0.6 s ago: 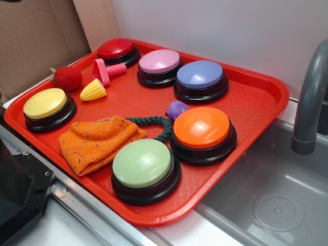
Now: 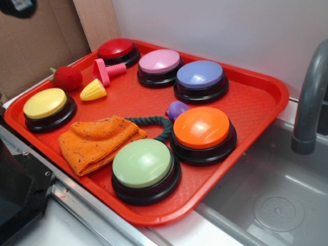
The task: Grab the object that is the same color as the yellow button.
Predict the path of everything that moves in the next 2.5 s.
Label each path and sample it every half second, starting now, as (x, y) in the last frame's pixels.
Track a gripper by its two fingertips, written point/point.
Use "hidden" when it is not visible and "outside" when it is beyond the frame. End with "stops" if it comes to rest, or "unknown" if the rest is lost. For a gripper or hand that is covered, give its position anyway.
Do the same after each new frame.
robot's right gripper: (5, 8)/(31, 16) (43, 41)/(69, 51) (71, 70)/(95, 79) (82, 90)/(106, 98) (89, 92)/(113, 102) (90, 96)/(111, 102)

